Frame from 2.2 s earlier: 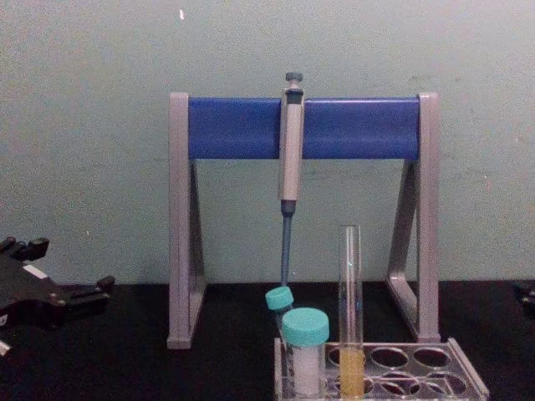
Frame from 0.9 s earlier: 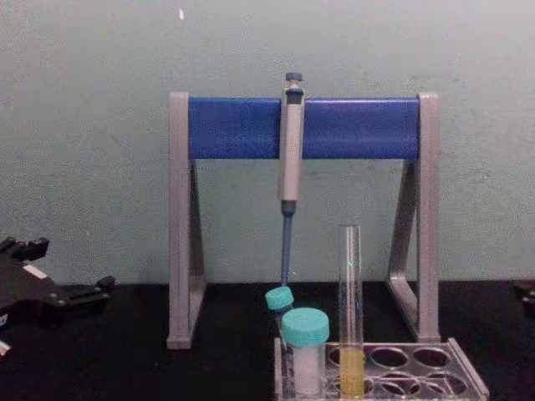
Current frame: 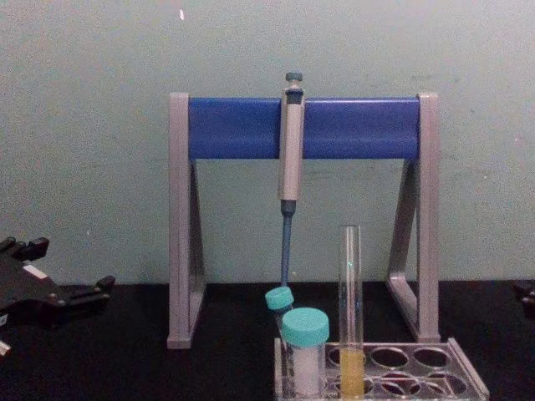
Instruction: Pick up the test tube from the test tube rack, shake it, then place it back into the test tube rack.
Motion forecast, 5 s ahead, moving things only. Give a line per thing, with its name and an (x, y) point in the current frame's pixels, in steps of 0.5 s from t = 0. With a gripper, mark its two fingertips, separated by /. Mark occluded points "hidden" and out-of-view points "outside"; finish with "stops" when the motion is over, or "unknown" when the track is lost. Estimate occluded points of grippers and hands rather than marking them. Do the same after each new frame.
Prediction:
robot's right gripper: (518, 286)/outside (518, 286)/outside (510, 301)/outside (441, 324)/(501, 288) (370, 306)/(427, 276) (327, 283)/(382, 262) (312, 286)/(366, 267) (312, 291)/(366, 273) (313, 290)/(365, 273) (325, 284)/(353, 275) (335, 282)/(348, 278)

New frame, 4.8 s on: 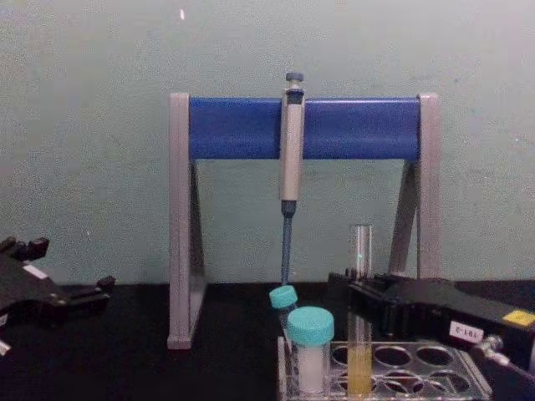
glass test tube with yellow liquid: (360, 315) (360, 313) (357, 306) (361, 292) (364, 233) (372, 198) (400, 197) (429, 205) (407, 199) (387, 193) (415, 201)
robot's right gripper: (335, 282)/(348, 278) (335, 281)/(348, 277) (330, 269)/(343, 263) (333, 248)/(347, 241) (338, 178)/(351, 172) (349, 148)/(362, 143) (381, 143)/(395, 139) (408, 162)/(422, 157) (354, 157)/(367, 152) (365, 143)/(379, 139) (394, 153)/(408, 147)

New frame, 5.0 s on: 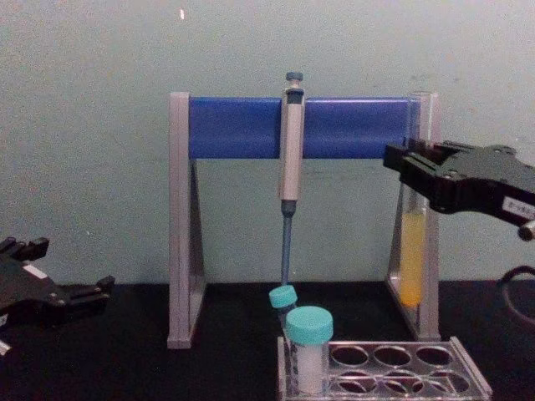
glass test tube with yellow liquid: (415, 199) (409, 228) (373, 196) (396, 190) (423, 204) (415, 226) (383, 203) (395, 196) (396, 195) (396, 194) (390, 209)
robot's right gripper: (392, 152)/(406, 146) (382, 174)/(395, 168) (353, 142)/(366, 138) (377, 140)/(391, 136) (406, 152)/(420, 146) (381, 175)/(394, 170) (362, 145)/(376, 141) (378, 144)/(392, 140) (376, 145)/(391, 141) (376, 143)/(390, 139) (364, 149)/(377, 145)

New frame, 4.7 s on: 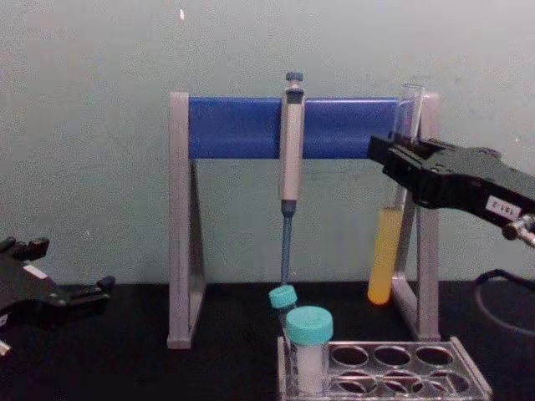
glass test tube with yellow liquid: (396, 194) (387, 219) (378, 242) (370, 263) (364, 282) (362, 297) (359, 309) (356, 312) (352, 314) stops
robot's right gripper: (376, 143)/(390, 140) (358, 162)/(370, 157) (355, 191)/(367, 184) (345, 206)/(357, 200) (340, 228)/(351, 221) (336, 252)/(348, 245) (333, 274)/(344, 267) (333, 283)/(344, 277) (333, 284)/(345, 277) (323, 289)/(350, 273) (313, 296)/(361, 267)

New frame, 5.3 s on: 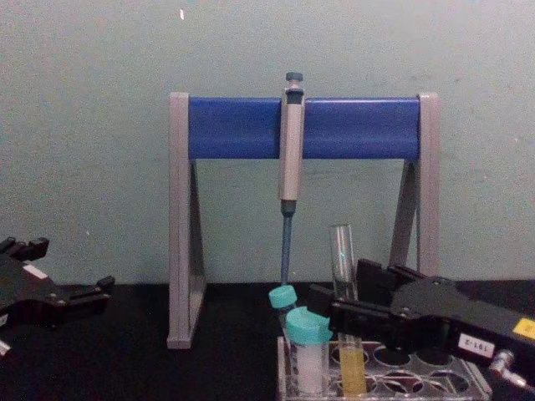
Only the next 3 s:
robot's right gripper: (313, 296)/(361, 267) (343, 198)/(396, 173) (458, 180)/(528, 158) (487, 299)/outside (484, 353)/outside (472, 364)/outside (472, 365)/outside

